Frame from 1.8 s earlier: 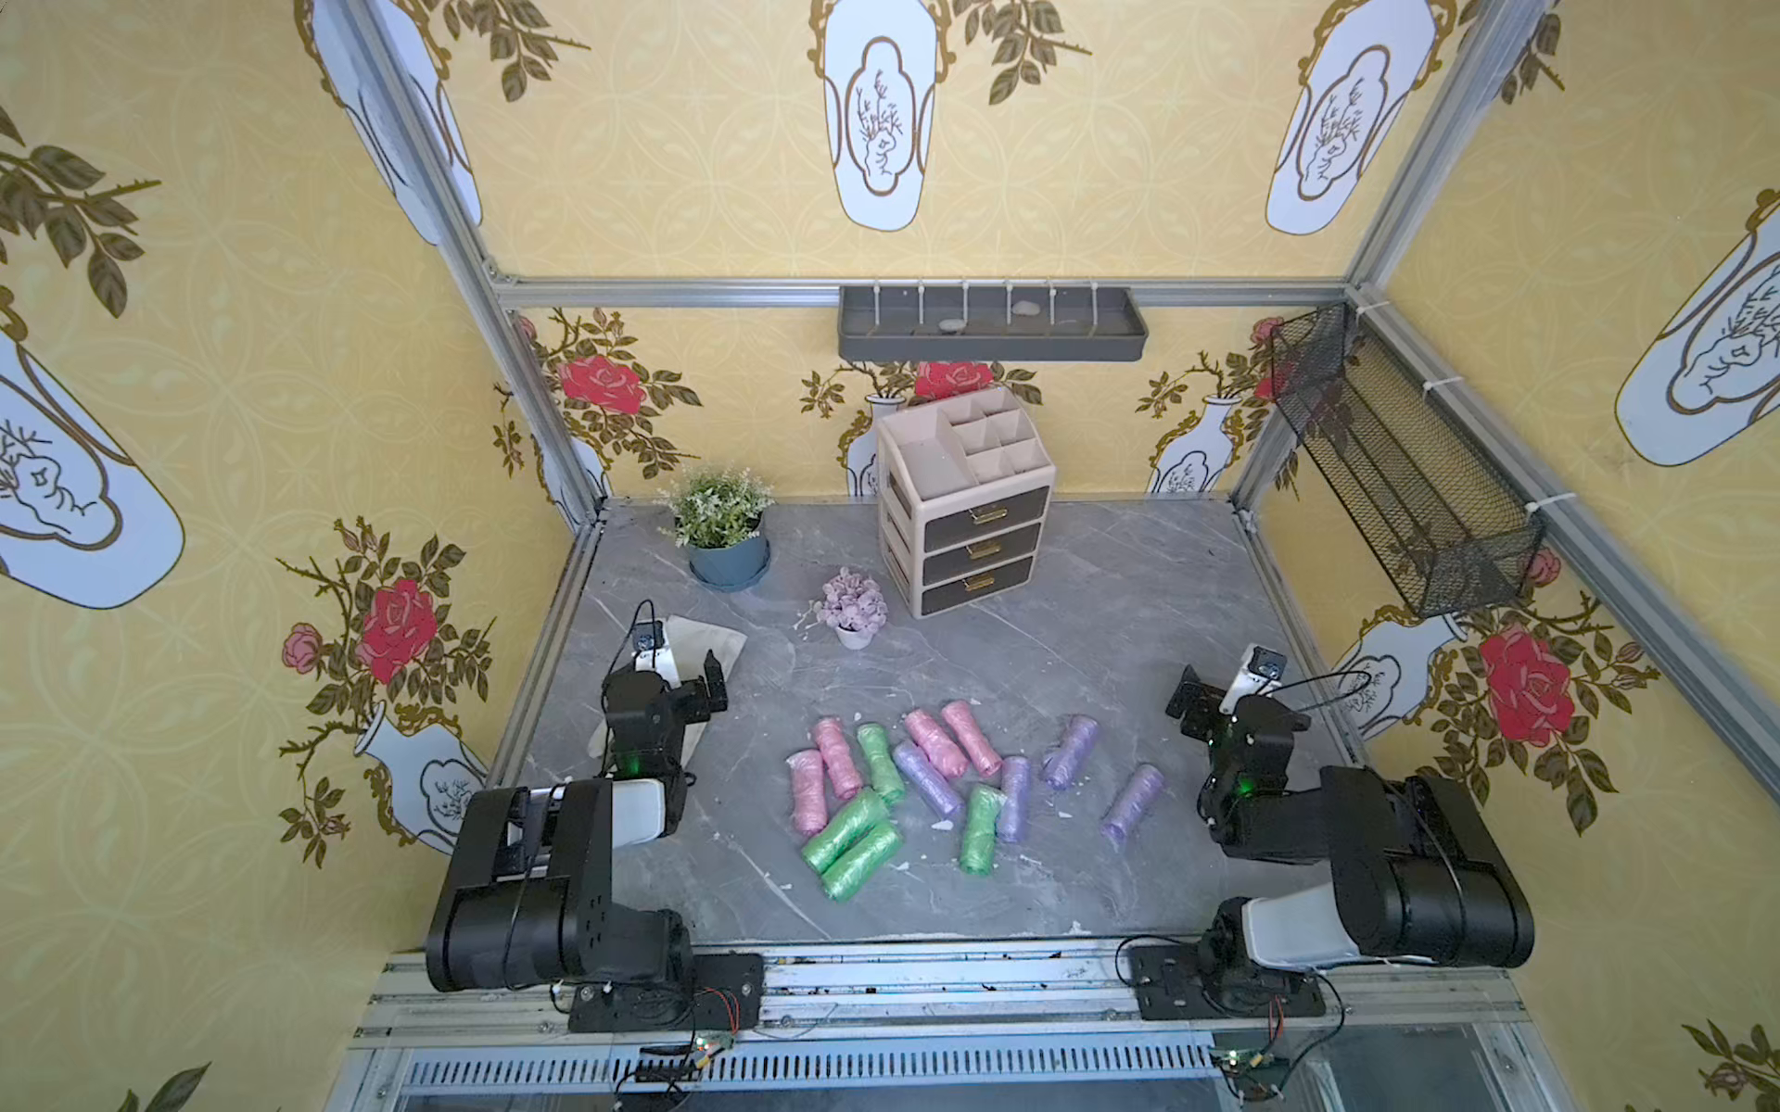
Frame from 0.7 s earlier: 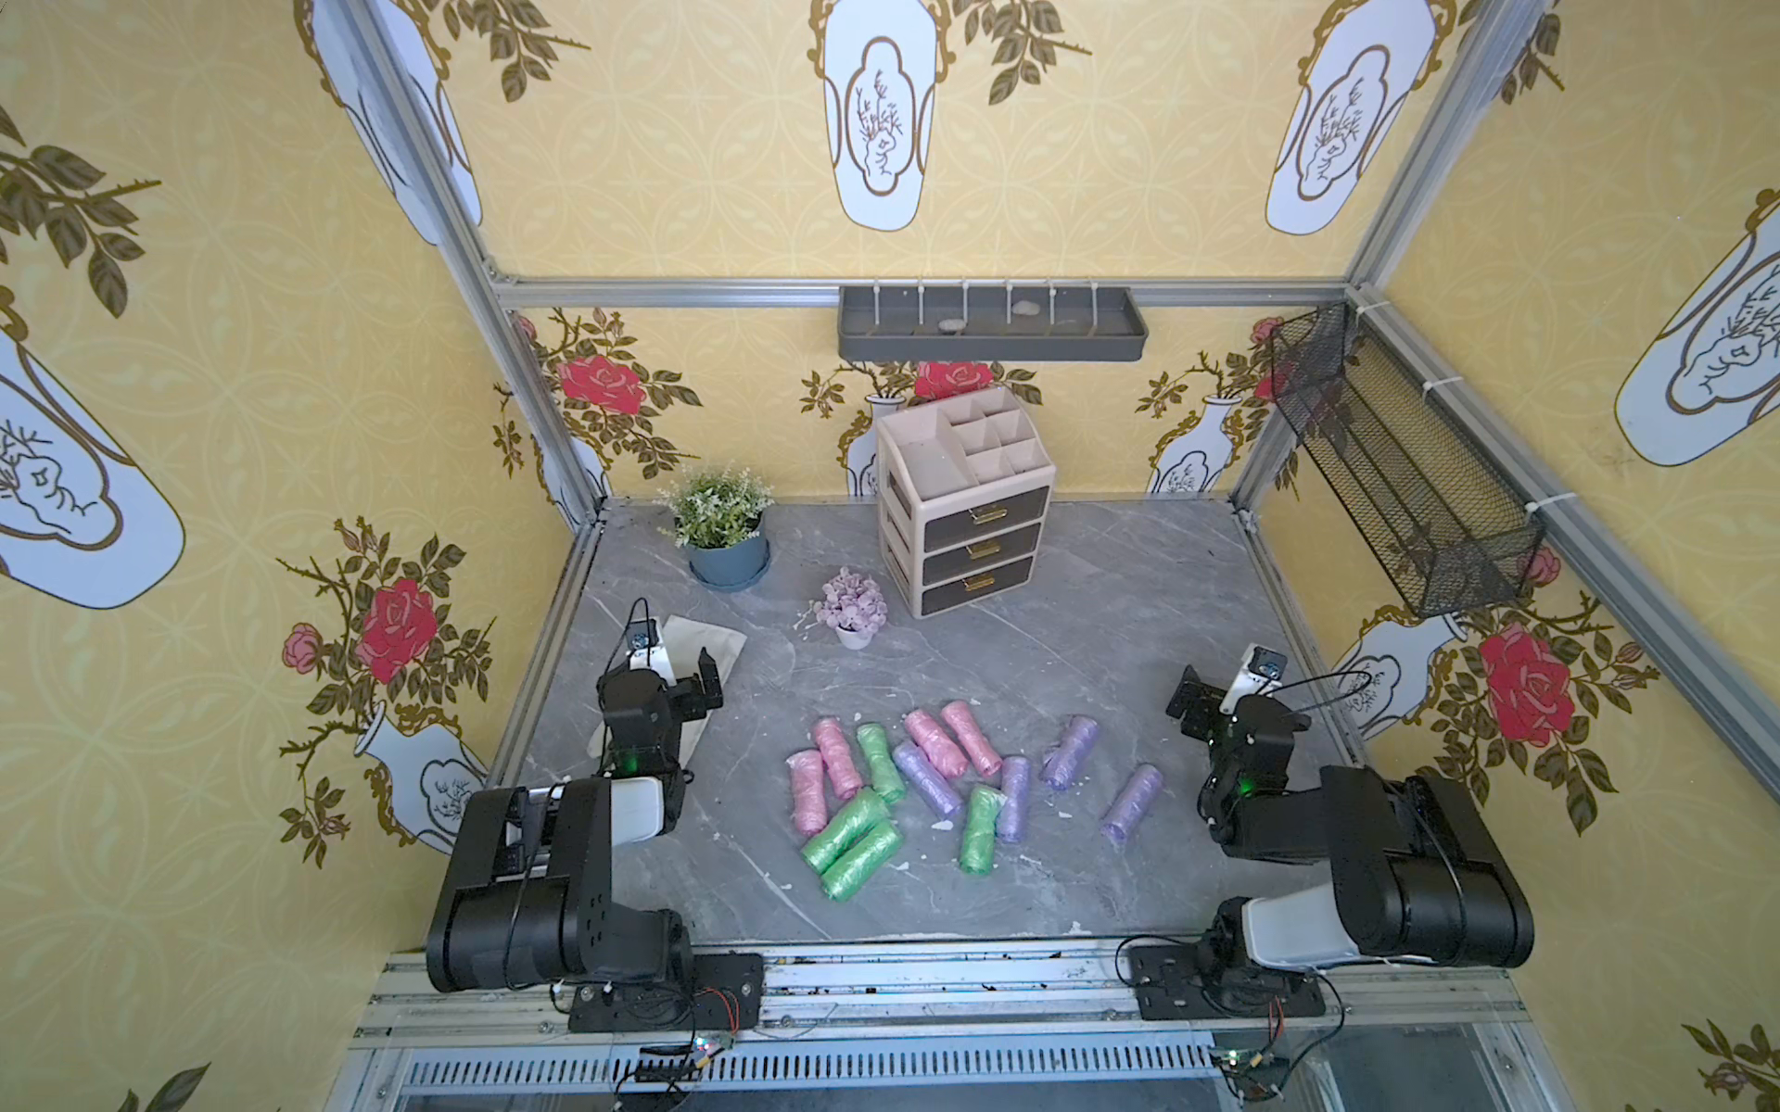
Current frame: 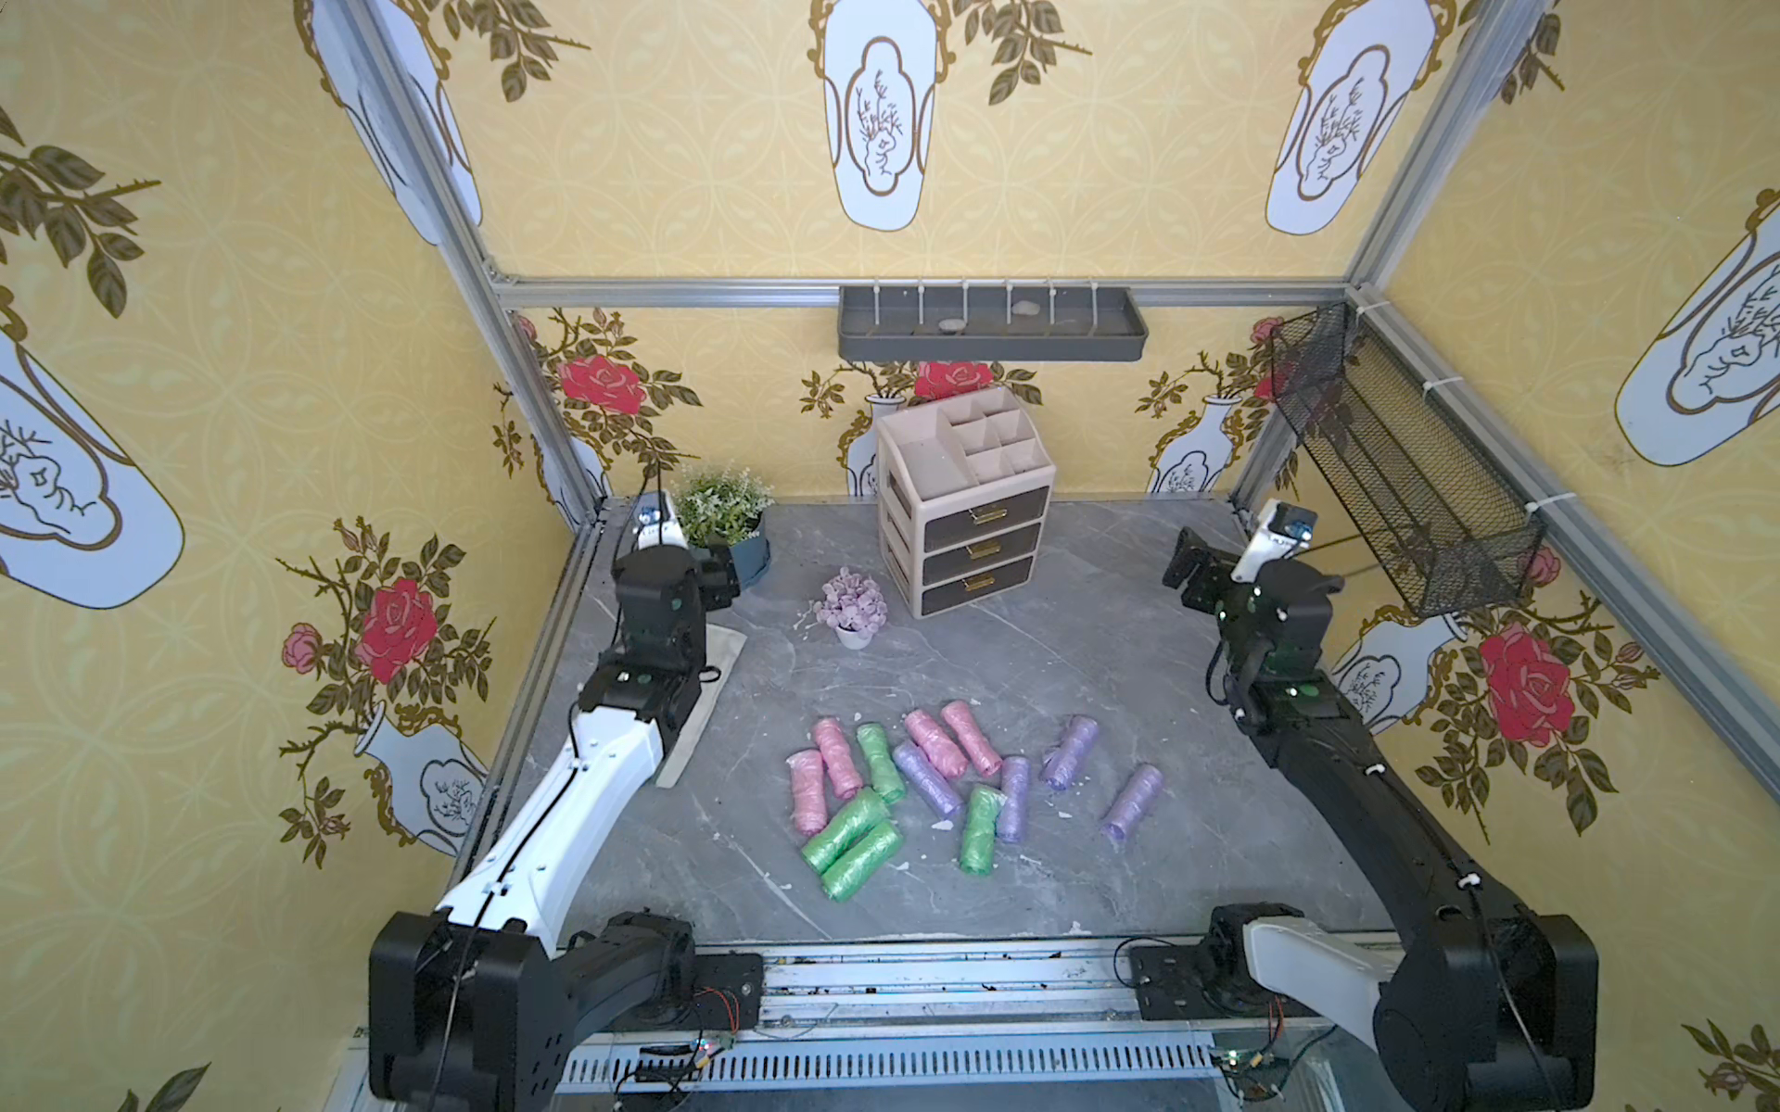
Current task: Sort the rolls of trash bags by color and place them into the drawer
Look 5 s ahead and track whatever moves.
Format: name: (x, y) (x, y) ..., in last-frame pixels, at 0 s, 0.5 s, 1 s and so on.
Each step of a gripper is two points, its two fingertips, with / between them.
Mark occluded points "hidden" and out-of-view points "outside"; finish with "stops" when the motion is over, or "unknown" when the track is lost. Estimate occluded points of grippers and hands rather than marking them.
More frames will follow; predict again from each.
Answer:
robot's left gripper: (651, 548)/(715, 536) (824, 439)/(867, 437) (878, 455)/(909, 450) (892, 475)/(910, 471) (900, 473)/(908, 471) (902, 472)/(908, 470) (904, 471)/(910, 470) (905, 471)/(911, 469) (914, 474)/(920, 472) stops
robot's right gripper: (1185, 532)/(1256, 553) (1081, 535)/(1134, 564) (1065, 567)/(1112, 598) (1042, 554)/(1064, 586) (1013, 508)/(1020, 526) (987, 508)/(991, 525) (989, 511)/(991, 524) (990, 509)/(991, 515) (1001, 516)/(1001, 522) (1004, 532)/(1004, 537) (997, 538)/(997, 543)

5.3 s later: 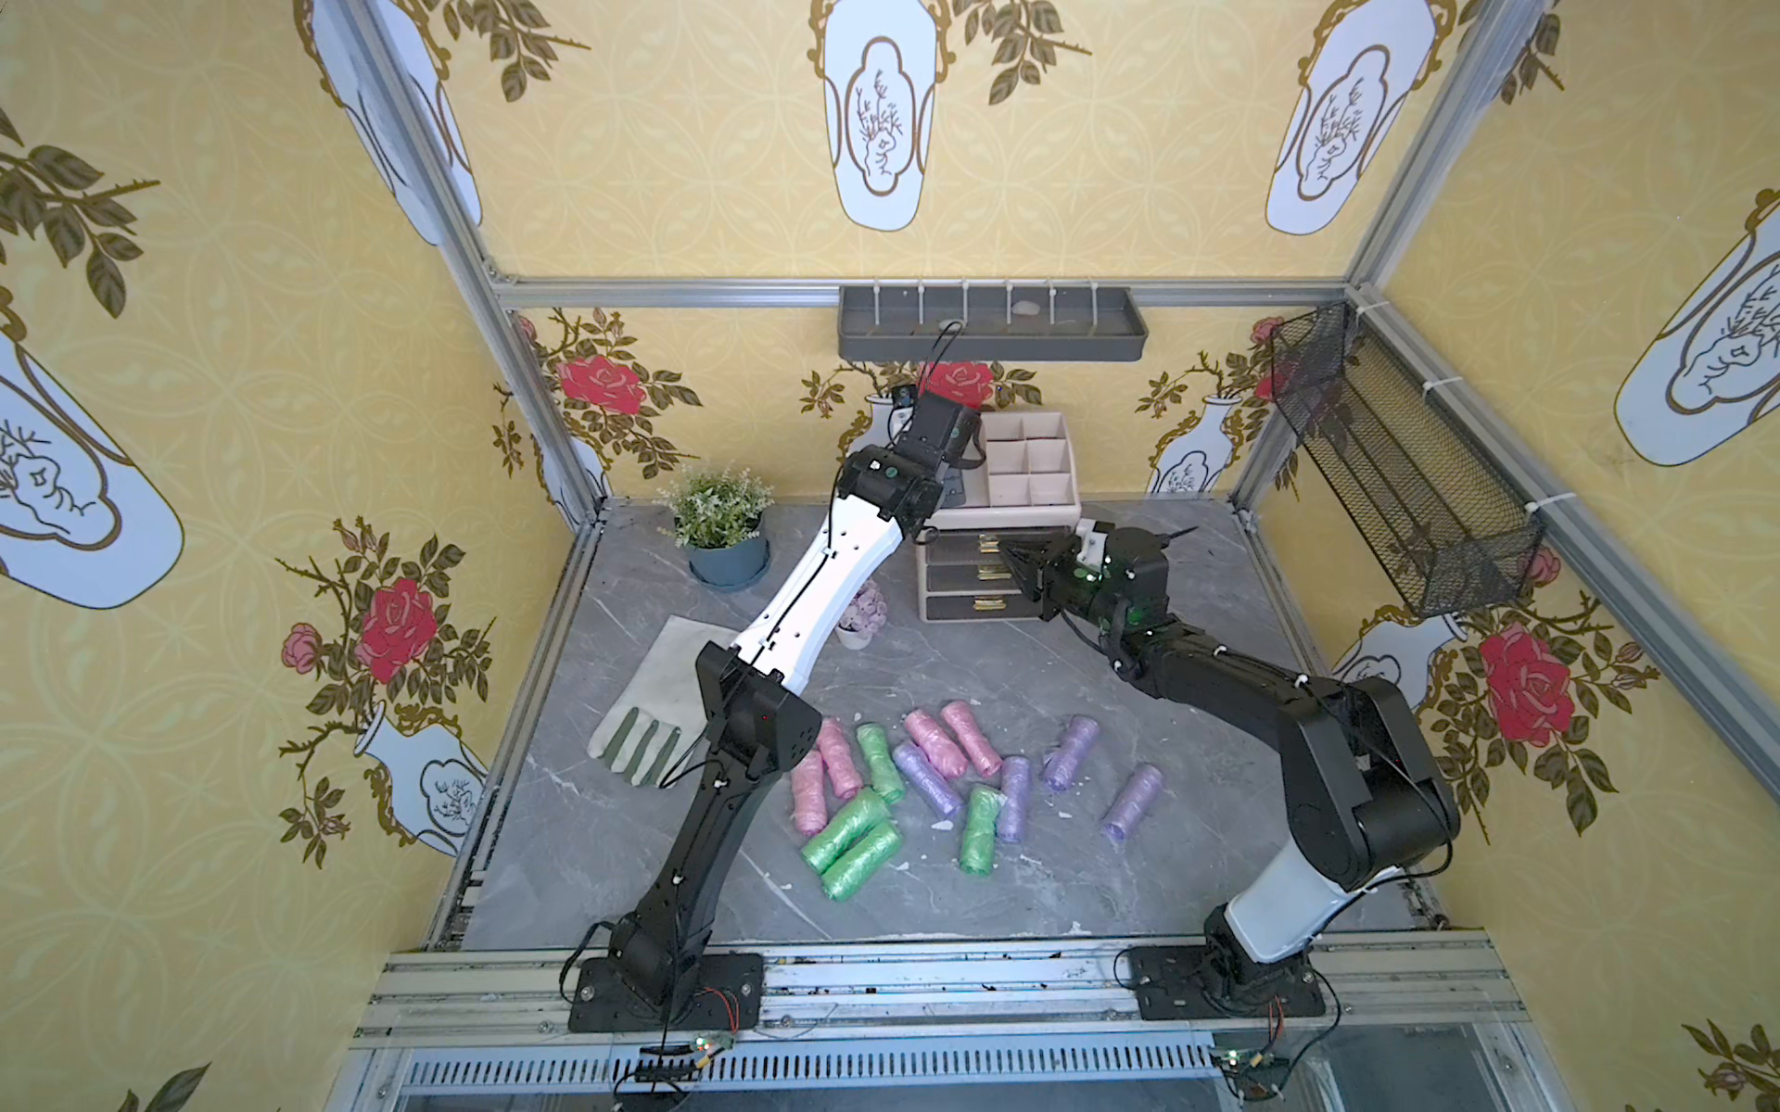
dark translucent drawer with gold handle: (998, 531) (998, 543) (998, 557) (997, 573) (1001, 586) (1002, 583) (1002, 580) (993, 588) (984, 593) stops
robot's left gripper: (922, 481)/(927, 480) (924, 482)/(930, 481) (926, 481)/(932, 481) (928, 480)/(933, 480) (932, 481)/(938, 480) (931, 479)/(936, 478) (926, 480)/(931, 479) (921, 483)/(927, 482) (909, 491)/(914, 490) (902, 494)/(911, 492) (884, 491)/(917, 485)
robot's right gripper: (999, 547)/(999, 552) (999, 565)/(999, 570) (999, 587)/(999, 593) (998, 613)/(999, 618) (1004, 639)/(1005, 644) (1003, 658)/(1003, 660) (1034, 611)/(1045, 645) (1076, 613)/(1090, 652) (1082, 612)/(1095, 651) (1086, 613)/(1100, 653) (1099, 603)/(1114, 646)

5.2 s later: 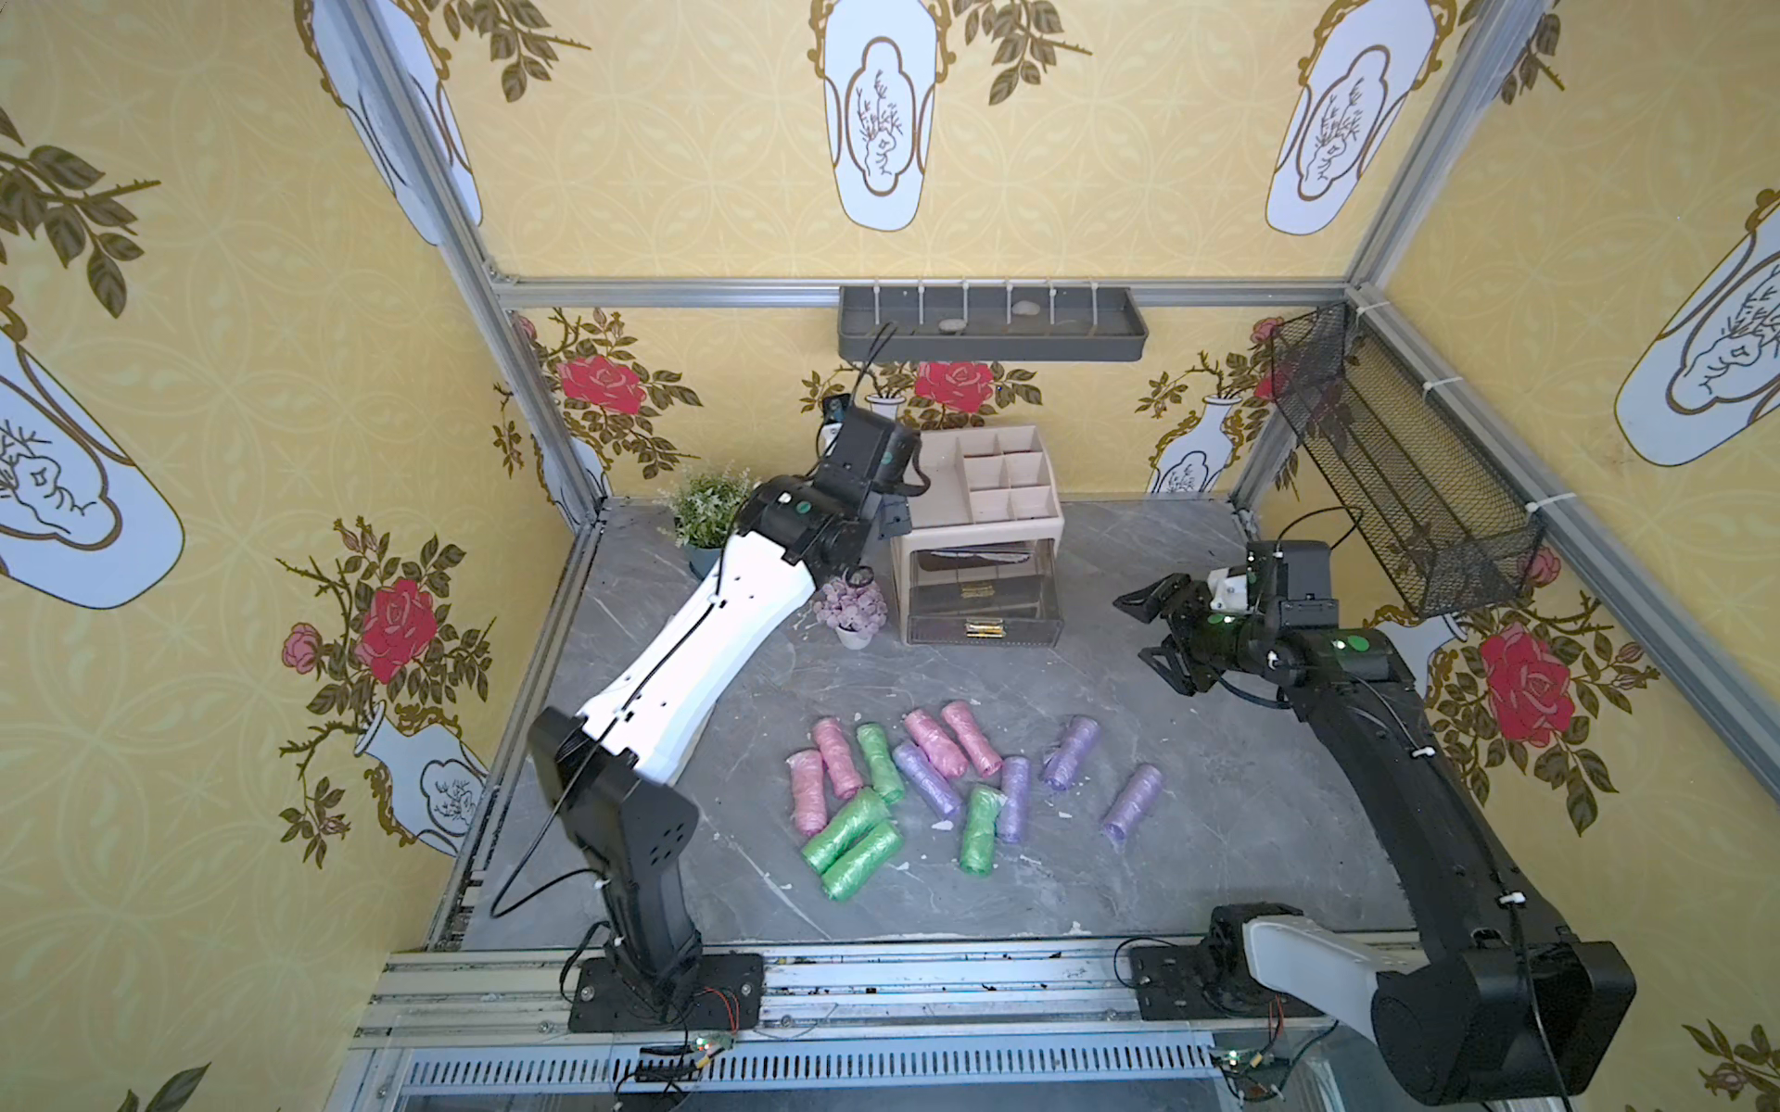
purple trash bag roll: (1132, 803) (1132, 803) (1132, 803) (1130, 806) (1131, 795) (1129, 703) (1046, 595) (979, 562) (998, 570) (1003, 564) (1008, 558)
robot's left gripper: (849, 502)/(886, 496) (746, 596)/(783, 587) (713, 660)/(752, 647) (717, 670)/(756, 658) (713, 669)/(753, 659) (709, 669)/(750, 659) (699, 672)/(740, 660) stops
robot's right gripper: (1116, 603)/(1138, 650) (1134, 720)/(1167, 767) (1133, 780)/(1166, 826) (1116, 787)/(1141, 823) (1128, 791)/(1139, 806) (1146, 688)/(1155, 703) (1036, 574)/(1045, 587) (976, 549)/(981, 563) (995, 558)/(998, 572) (1002, 550)/(1005, 569) (998, 535)/(1004, 567)

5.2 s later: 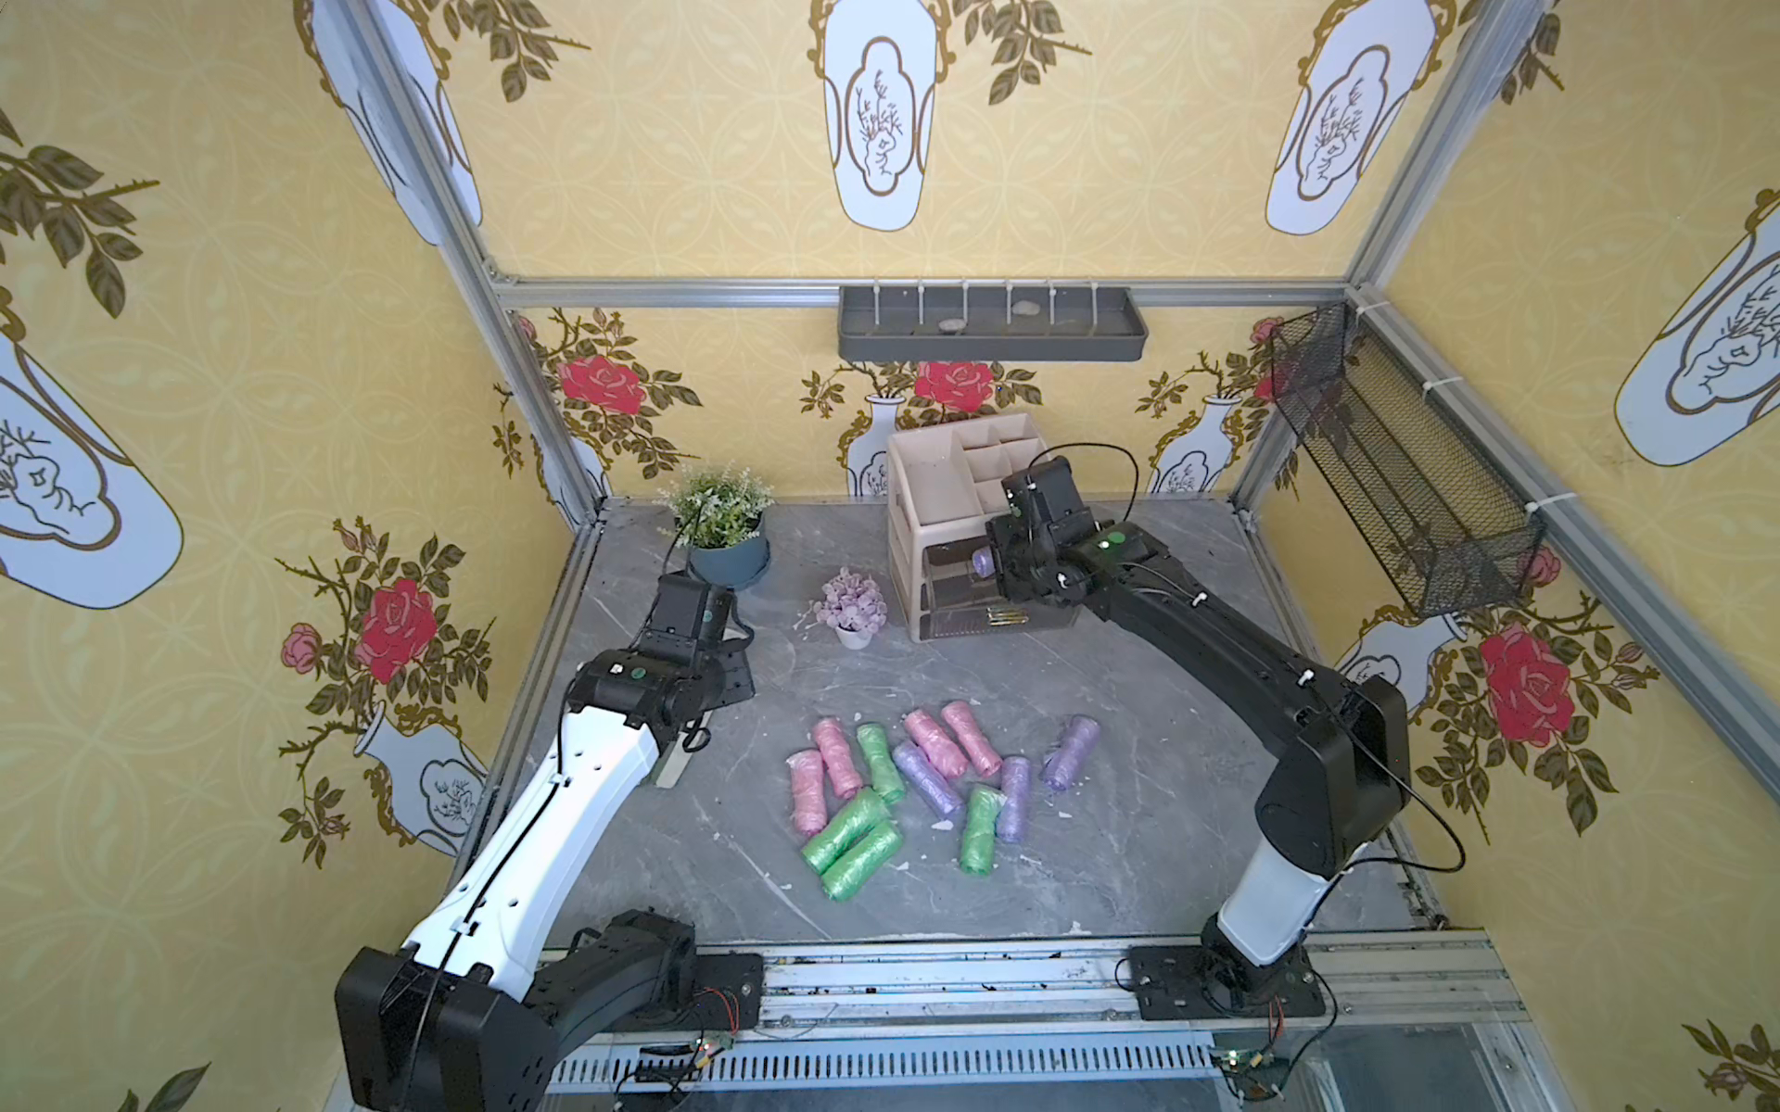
purple trash bag roll: (1071, 751) (1071, 751) (1071, 751) (1071, 751) (1071, 751) (1071, 751) (1072, 752) (1074, 757) (1076, 758) (1094, 744) (1124, 685)
robot's right gripper: (994, 531)/(1001, 565) (996, 527)/(1005, 561) (1058, 529)/(1072, 563) (1144, 621)/(1166, 655) (1128, 695)/(1155, 728) (1091, 714)/(1113, 748) (1070, 728)/(1091, 761) (1063, 739)/(1084, 771) (1064, 747)/(1078, 768) (1084, 739)/(1093, 751) (1140, 656)/(1150, 671)

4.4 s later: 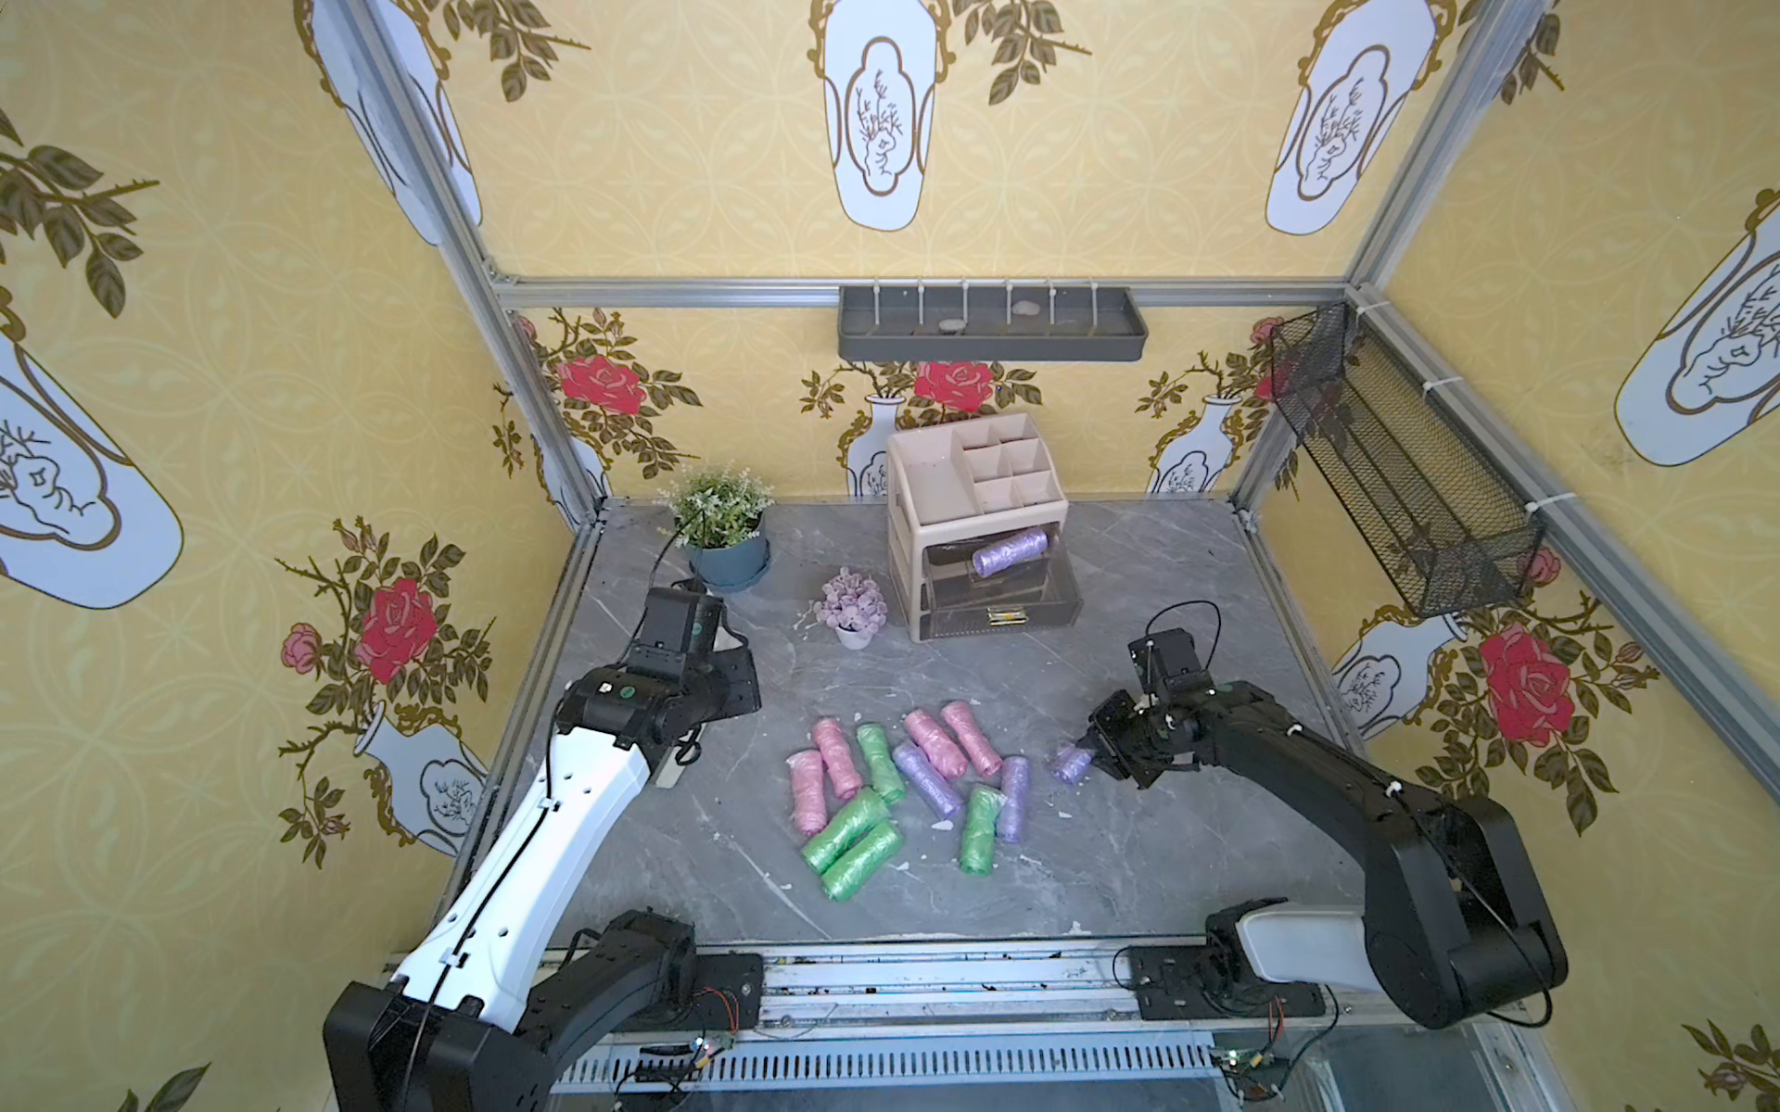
purple trash bag roll: (1085, 756) (1132, 695) (1090, 646) (1048, 597) (1007, 548) (1019, 562) (1022, 568) stops
robot's right gripper: (1079, 744)/(1088, 757) (1128, 683)/(1138, 698) (1087, 547)/(1096, 559) (1008, 503)/(1017, 515) (1007, 529)/(1015, 541) (1022, 557)/(1029, 569) (1021, 560)/(1029, 573) (1014, 559)/(1024, 575) (1006, 550)/(1022, 577) (1007, 535)/(1025, 568) (1012, 521)/(1031, 555)

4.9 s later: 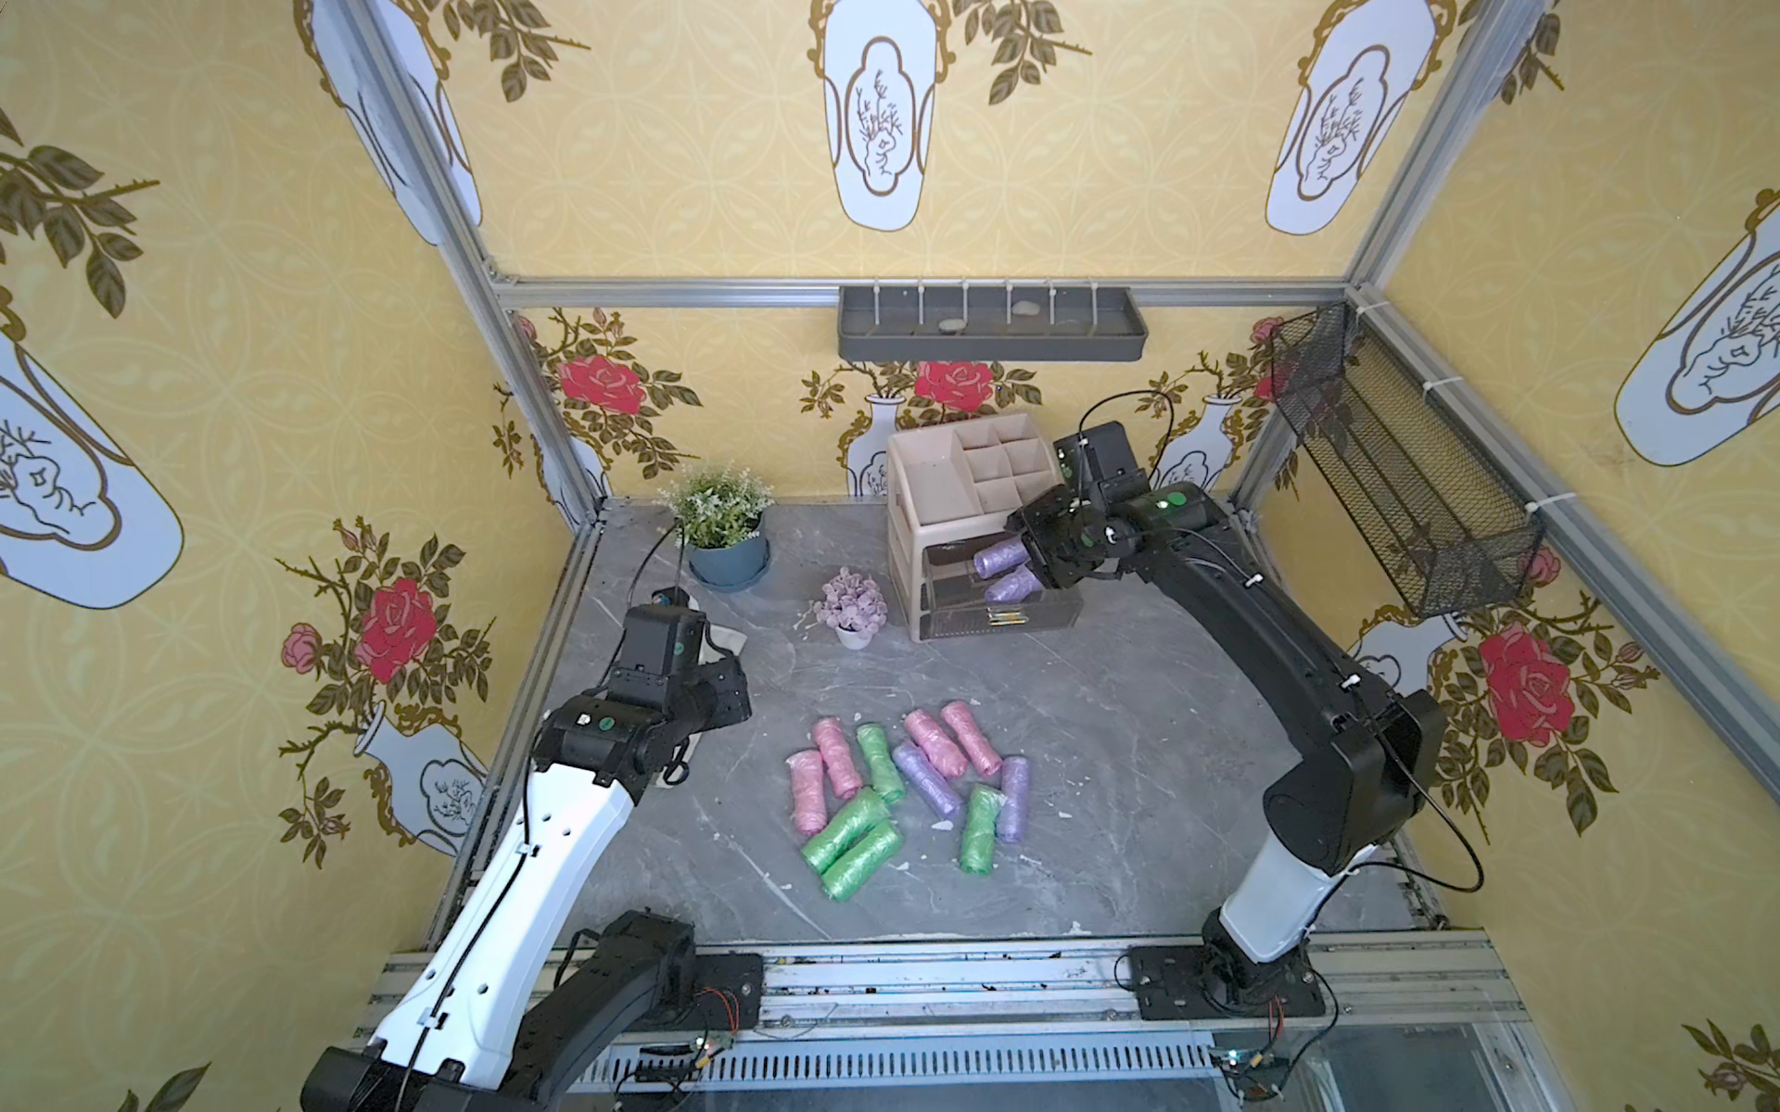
robot's right gripper: (1009, 526)/(1028, 560) (1047, 522)/(1069, 556) (1115, 569)/(1140, 603) (1129, 672)/(1154, 701) (1052, 753)/(1081, 777) (1012, 773)/(1040, 794) (1000, 788)/(1028, 809) (1019, 796)/(1048, 815) stops

